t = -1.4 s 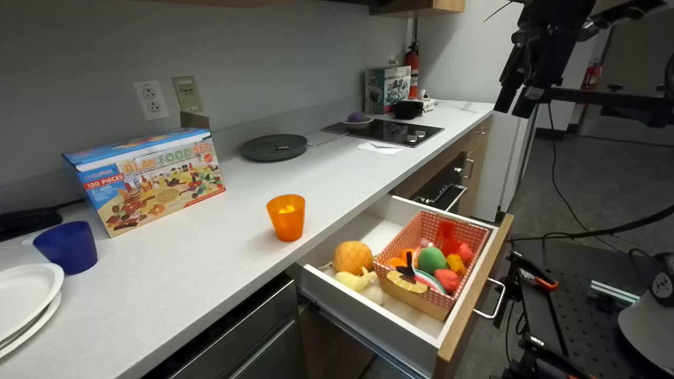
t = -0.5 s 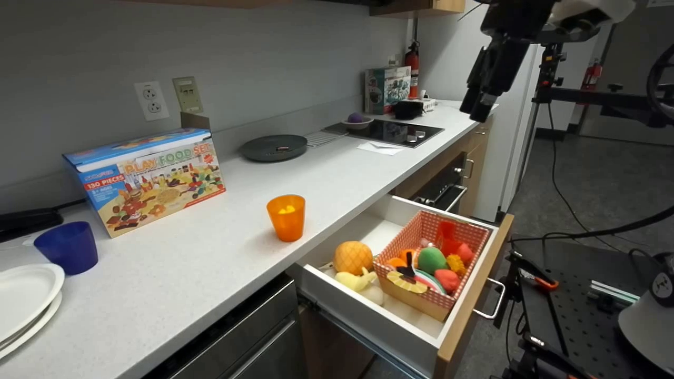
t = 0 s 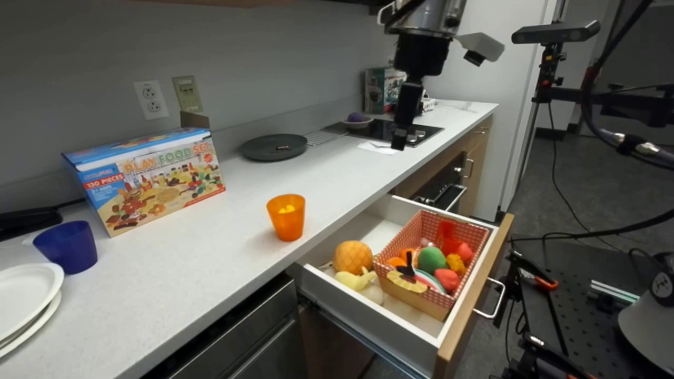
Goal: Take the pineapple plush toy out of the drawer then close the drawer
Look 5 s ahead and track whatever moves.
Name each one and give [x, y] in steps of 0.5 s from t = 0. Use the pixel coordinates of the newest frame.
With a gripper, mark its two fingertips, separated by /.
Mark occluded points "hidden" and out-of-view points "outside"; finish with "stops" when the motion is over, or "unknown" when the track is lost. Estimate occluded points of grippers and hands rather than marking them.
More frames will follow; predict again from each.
pineapple plush toy: [355, 258] [355, 258] [355, 258] [355, 258] [355, 258] [355, 258] [355, 258] [355, 260] [356, 259] [360, 251] [364, 228]
gripper: [402, 133]/[397, 147] [362, 154]/[349, 173] [350, 162]/[336, 181] [359, 169]/[346, 189] [381, 193]/[370, 214] [379, 218]/[370, 239] [366, 235]/[357, 258] [358, 250]/[352, 266] [357, 255]/[355, 258] [362, 248]/[361, 251] [365, 221]/[364, 224]

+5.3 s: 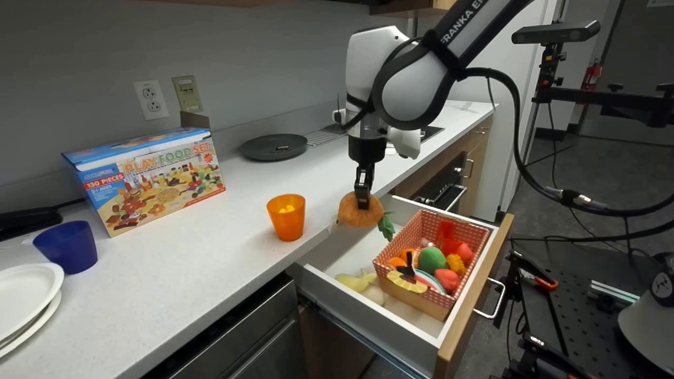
pineapple plush toy: [364, 213] [337, 173] [317, 165] [307, 180] [304, 186] stops
gripper: [364, 203]/[363, 206] [342, 161]/[341, 163] [315, 155]/[312, 157] [304, 175]/[300, 177] [307, 181]/[294, 189] [317, 164]/[297, 181] [342, 153]/[324, 172] [378, 162]/[363, 181] [414, 181]/[403, 200] [448, 196]/[440, 216] [470, 213]/[465, 236]

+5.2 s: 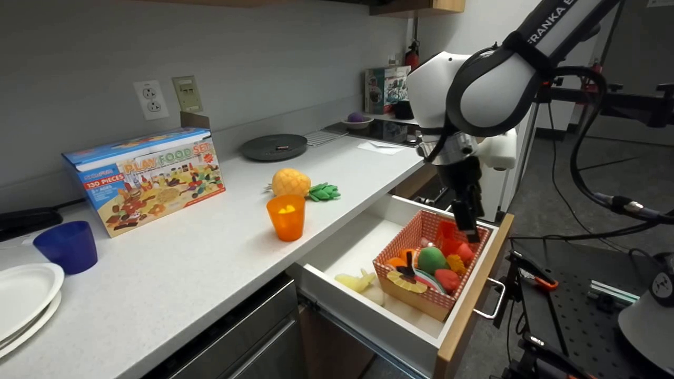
white drawer with wooden front: [404, 278] [404, 278] [404, 278] [403, 277] [396, 274] [379, 268] [362, 262] [352, 257] [342, 253] [339, 250] [336, 248]
gripper: [477, 215]/[473, 239] [492, 223]/[491, 247] [503, 240]/[501, 262] [510, 244]/[508, 267] [500, 251]/[494, 272] [462, 241]/[451, 261] [422, 229]/[408, 247] [395, 221]/[381, 239] [380, 220]/[364, 238] [371, 225]/[353, 242] [364, 222]/[345, 239]

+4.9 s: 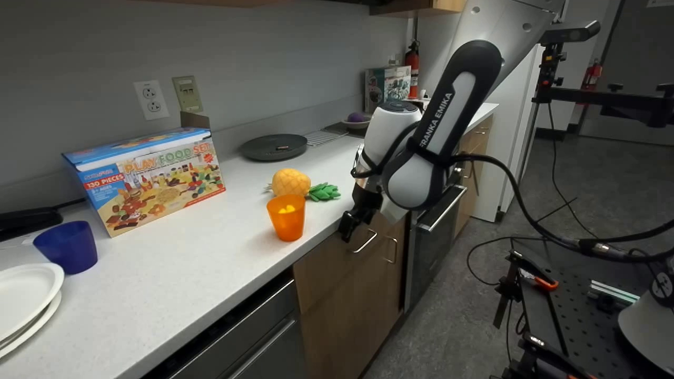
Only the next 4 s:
gripper: [364, 223]/[346, 239] [363, 222]/[344, 239] [370, 213]/[351, 230] [383, 195]/[366, 212] [395, 177]/[378, 194] [404, 179]/[391, 196] [408, 182]/[397, 200] stops

